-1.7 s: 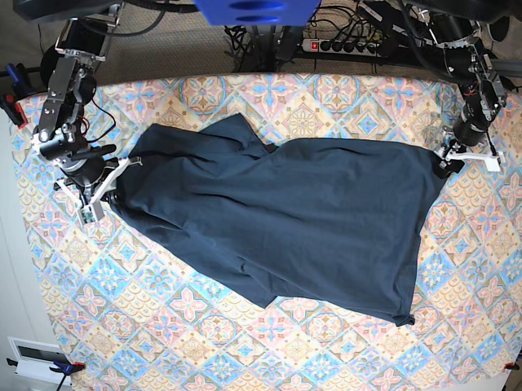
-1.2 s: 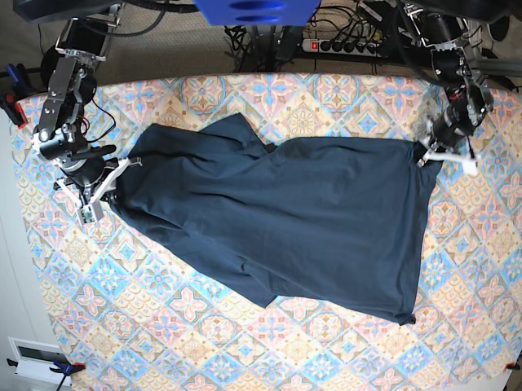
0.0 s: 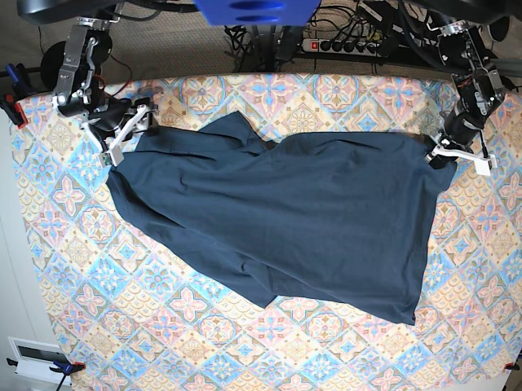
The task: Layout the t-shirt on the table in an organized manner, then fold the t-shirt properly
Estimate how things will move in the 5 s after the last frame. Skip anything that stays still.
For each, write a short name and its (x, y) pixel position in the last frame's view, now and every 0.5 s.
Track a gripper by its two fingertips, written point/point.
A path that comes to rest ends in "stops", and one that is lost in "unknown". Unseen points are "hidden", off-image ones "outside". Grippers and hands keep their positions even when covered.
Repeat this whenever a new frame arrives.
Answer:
dark blue t-shirt: (292, 210) (292, 210) (291, 209) (285, 225) (265, 277) (259, 338) (245, 355) (247, 292) (274, 238) (273, 210) (272, 197)
robot's left gripper: (431, 161)/(430, 162) (431, 161)/(430, 162) (431, 162)/(430, 163) (442, 231)/(441, 232) (439, 324)/(438, 324) outside outside (434, 330)/(433, 330) (448, 203)/(447, 204) (443, 150)/(442, 151) (437, 131)/(436, 132)
robot's right gripper: (155, 123)/(134, 127) (164, 134)/(149, 133) (145, 143)/(143, 143) (115, 175)/(114, 176) (74, 278)/(73, 279) outside outside (87, 280)/(86, 281) (124, 182)/(123, 183) (111, 120)/(109, 121) (114, 94)/(113, 94)

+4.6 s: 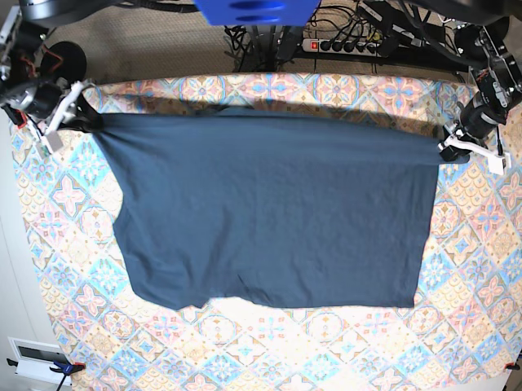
dark blue t-shirt: (272, 205) (272, 194) (274, 190) (275, 189) (276, 187) (276, 186) (275, 187) (273, 192) (272, 195) stops
robot's left gripper: (443, 152)/(442, 153) (433, 122)/(432, 122) (459, 134)/(458, 134) (458, 135)/(457, 136) (457, 121)/(457, 122) (461, 140)/(460, 141) (443, 152)/(443, 153) (434, 175)/(434, 176) (431, 172)/(431, 173) (430, 171)/(429, 173) (430, 168)/(429, 170)
robot's right gripper: (99, 115)/(98, 116) (116, 90)/(115, 90) (118, 84)/(117, 85) (121, 95)/(120, 96) (150, 73)/(149, 74) (151, 90)/(150, 90) (138, 112)/(137, 112) (137, 111)/(136, 111) (136, 116)/(135, 116) (120, 120)/(116, 120) (133, 96)/(124, 98)

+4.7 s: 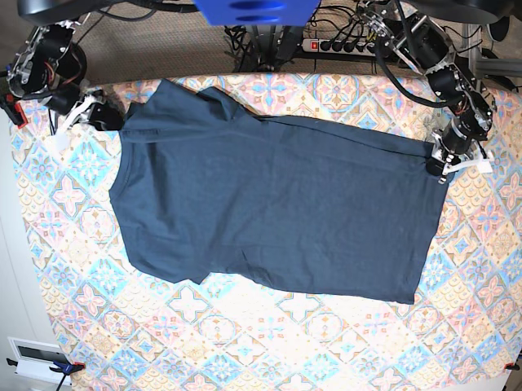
robot's left gripper: (429, 168)/(429, 170) (430, 168)/(429, 171) (430, 165)/(426, 176) (430, 165)/(426, 178) (430, 165)/(426, 178) (430, 165)/(426, 178) (430, 163)/(425, 177) (429, 161)/(425, 174) (427, 160)/(424, 173) (433, 146)/(426, 159) (433, 149)/(426, 161)
robot's right gripper: (122, 117)/(116, 118) (163, 90)/(154, 95) (165, 77)/(152, 84) (161, 73)/(147, 79) (167, 81)/(154, 87) (179, 82)/(178, 83) (172, 111)/(171, 112) (164, 143)/(163, 143) (163, 126)/(154, 130) (143, 99)/(131, 103) (139, 102)/(127, 105)

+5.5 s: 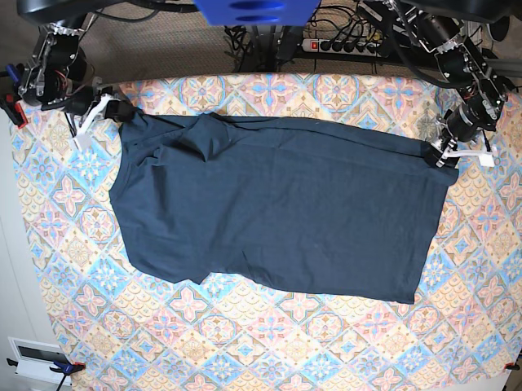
dark blue t-shirt: (276, 204) (268, 202) (265, 201) (265, 201) (270, 193) (272, 181) (273, 170) stops
robot's left gripper: (433, 148)/(426, 161) (443, 143)/(436, 156) (437, 134)/(429, 146) (429, 142)/(422, 154) (426, 137)/(426, 138) (441, 106)/(441, 107) (434, 104)/(433, 107) (442, 94)/(438, 102) (482, 97)/(480, 105) (474, 185)/(468, 193) (469, 219)/(448, 237)
robot's right gripper: (132, 107)/(131, 107) (103, 109)/(102, 109) (103, 110)/(102, 110) (103, 110)/(102, 110) (102, 109)/(102, 109) (105, 87)/(104, 87) (100, 89)/(94, 88) (83, 100)/(76, 100) (78, 121)/(70, 121) (101, 154)/(93, 155) (103, 170)/(94, 173)

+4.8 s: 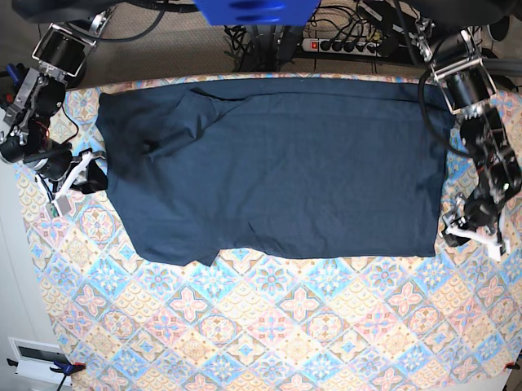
dark blue t-shirt: (273, 170) (273, 170) (273, 170) (273, 169) (273, 168) (272, 166) (272, 166) (272, 166) (273, 165) (275, 164) (270, 150)
robot's left gripper: (463, 226)/(448, 235) (458, 225)/(439, 245) (426, 235)/(402, 250) (414, 238)/(413, 239) (417, 229)/(416, 230) (423, 226)/(422, 227) (423, 226)/(422, 227) (423, 225)/(422, 226) (423, 223)/(422, 224) (436, 223)/(434, 223) (460, 184)/(459, 185)
robot's right gripper: (105, 174)/(96, 177) (103, 171)/(94, 173) (102, 173)/(93, 176) (103, 182)/(94, 184) (117, 224)/(108, 229) (147, 230)/(129, 238) (154, 229)/(134, 234) (149, 231)/(138, 234) (145, 240)/(144, 241) (126, 236)/(126, 236) (107, 208)/(107, 208)

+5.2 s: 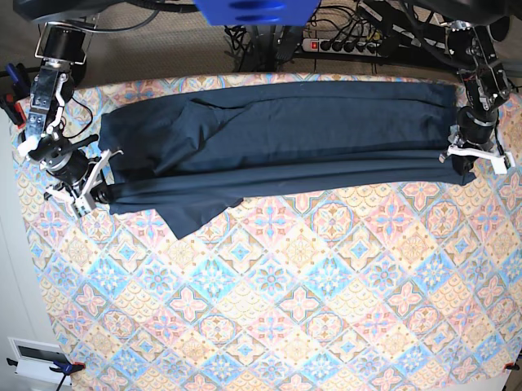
dark blue t-shirt: (268, 143) (265, 134) (263, 134) (263, 134) (263, 134) (263, 134) (263, 134) (264, 134) (270, 132) stops
robot's left gripper: (460, 167)/(459, 168) (455, 138)/(454, 139) (443, 134)/(434, 140) (462, 135)/(452, 148) (460, 138)/(451, 151) (460, 138)/(450, 151) (460, 138)/(450, 151) (460, 141)/(451, 154) (460, 142)/(451, 155) (461, 146)/(451, 159) (458, 140)/(445, 152)
robot's right gripper: (105, 191)/(104, 192) (108, 162)/(108, 163) (103, 162)/(92, 169) (114, 172)/(101, 181) (149, 206)/(137, 215) (163, 205)/(147, 214) (172, 200)/(158, 208) (182, 202)/(181, 203) (155, 169)/(154, 169) (159, 103)/(159, 103) (140, 109)/(125, 116)

